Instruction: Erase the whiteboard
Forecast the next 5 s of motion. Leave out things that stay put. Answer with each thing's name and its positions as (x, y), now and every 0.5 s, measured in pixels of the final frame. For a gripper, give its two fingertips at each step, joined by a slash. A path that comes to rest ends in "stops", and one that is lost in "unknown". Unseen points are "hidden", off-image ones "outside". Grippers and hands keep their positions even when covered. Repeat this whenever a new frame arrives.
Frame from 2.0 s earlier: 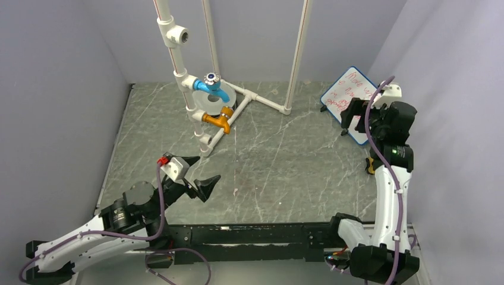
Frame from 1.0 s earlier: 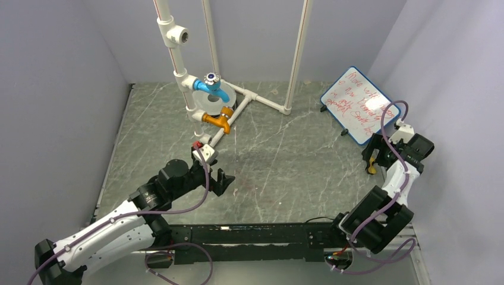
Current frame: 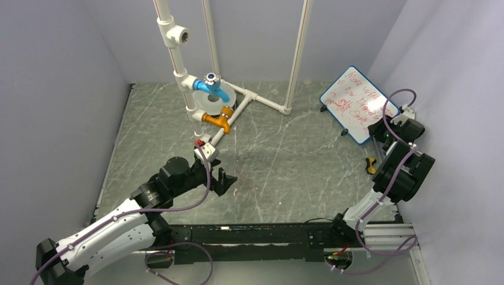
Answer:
blue-framed whiteboard: (359, 105) (358, 99) (346, 102) (320, 123) (284, 143) (267, 153) (262, 151) (263, 150) (261, 158) (258, 164) (257, 160)
robot's left gripper: (220, 161)/(236, 177) (219, 161)/(236, 177) (221, 161)/(236, 177) (224, 156)/(238, 172) (222, 167)/(234, 174) (216, 168)/(227, 169) (224, 171)/(232, 170) (232, 167)/(232, 167) (228, 173)/(229, 173) (229, 175)/(230, 176) (227, 169)/(228, 170)
robot's right gripper: (369, 126)/(375, 129) (363, 121)/(364, 121) (362, 105)/(363, 105) (347, 123)/(347, 123) (308, 139)/(308, 139) (293, 145)/(293, 145) (291, 142)/(291, 142) (294, 140)/(294, 140) (292, 148)/(293, 147) (293, 155)/(299, 146) (332, 142)/(350, 134)

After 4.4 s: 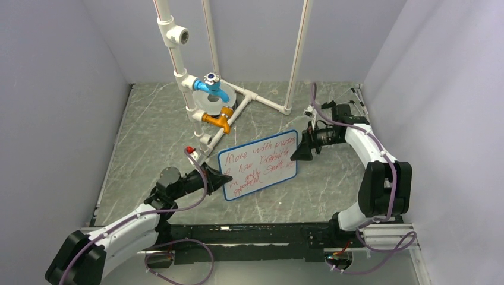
blue-framed whiteboard: (258, 165) (257, 161) (255, 157) (254, 155) (255, 155) (254, 154) (254, 154) (254, 154) (255, 153) (256, 152) (260, 152)
yellow and black eraser: hidden hidden (371, 165) (369, 165) (342, 151) (296, 150) (267, 161) (262, 146) (244, 148) (232, 151) (234, 153)
robot's left gripper: (230, 175)/(230, 176) (227, 169)/(228, 169) (228, 168)/(228, 169) (228, 168)/(228, 169) (229, 168)/(229, 169) (230, 167)/(231, 167) (231, 166)/(232, 166) (231, 166)/(232, 166) (233, 165)/(233, 165) (234, 165)/(235, 165) (239, 165)/(239, 165)
robot's right gripper: (291, 158)/(296, 149) (326, 140)/(343, 130) (363, 165)/(378, 166) (368, 163)/(374, 164) (360, 159)/(360, 159) (294, 151)/(294, 151) (269, 163)/(269, 163) (265, 150)/(265, 150) (245, 151)/(245, 151) (233, 152)/(233, 151) (235, 154)/(235, 154)

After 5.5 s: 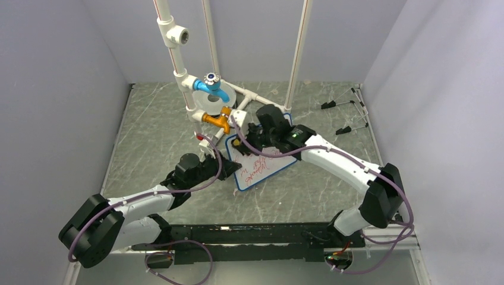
yellow and black eraser: (239, 146) (241, 142) (241, 145) (246, 147) (241, 158) (245, 154) (248, 149) (245, 151) (246, 152) (250, 149) (250, 151)
robot's right gripper: (239, 148)/(239, 147) (245, 140)/(245, 140) (242, 147)/(242, 146) (243, 152)/(244, 152) (239, 163)/(239, 163) (243, 159)/(243, 159) (252, 148)/(252, 147) (247, 151)/(247, 151) (244, 155)/(244, 155) (250, 151)/(250, 151) (249, 154)/(249, 154)

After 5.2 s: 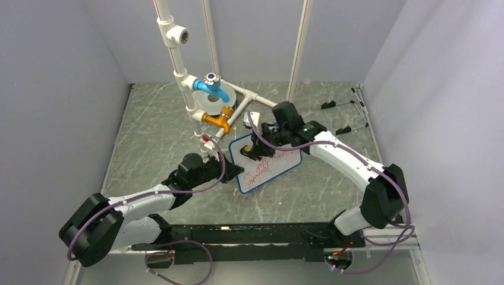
robot's right gripper: (250, 153)/(250, 153) (245, 159)/(245, 159) (245, 158)/(245, 158) (248, 157)/(248, 156) (255, 150)/(255, 149) (249, 154)/(249, 154) (252, 151)/(252, 151) (262, 143)/(262, 142) (253, 153)/(253, 153) (249, 160)/(249, 160) (254, 159)/(254, 158)

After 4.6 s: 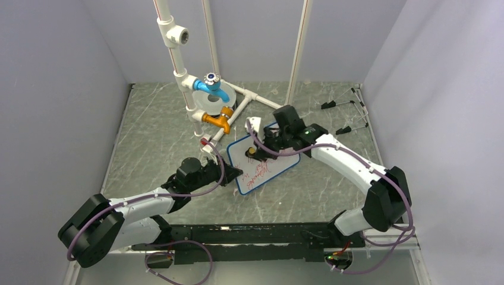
yellow and black eraser: (254, 154) (254, 155) (254, 157) (254, 154) (260, 147) (260, 147) (265, 143) (270, 138) stops
robot's right gripper: (255, 155)/(255, 154) (251, 162)/(252, 162) (254, 160)/(254, 159) (264, 148)/(264, 148) (260, 148)/(261, 148) (253, 154)/(253, 154) (264, 143)/(264, 143) (274, 136)/(274, 136) (257, 151)/(257, 150) (262, 146)/(263, 146) (271, 140)/(271, 140)

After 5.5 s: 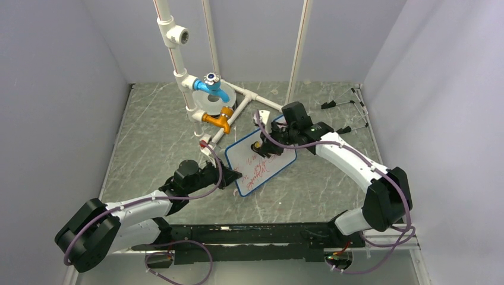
yellow and black eraser: (260, 148) (269, 142) (265, 146) (266, 146) (260, 149) (262, 144) (264, 145) (269, 141) (273, 136) (278, 133) (266, 143)
robot's right gripper: (260, 150)/(260, 149) (261, 152)/(261, 151) (265, 148)/(265, 148) (272, 141)/(272, 140) (263, 147)/(263, 147) (254, 153)/(254, 153) (270, 140)/(271, 140) (265, 143)/(265, 143) (268, 141)/(268, 141) (278, 135)/(278, 134) (269, 142)/(269, 142)

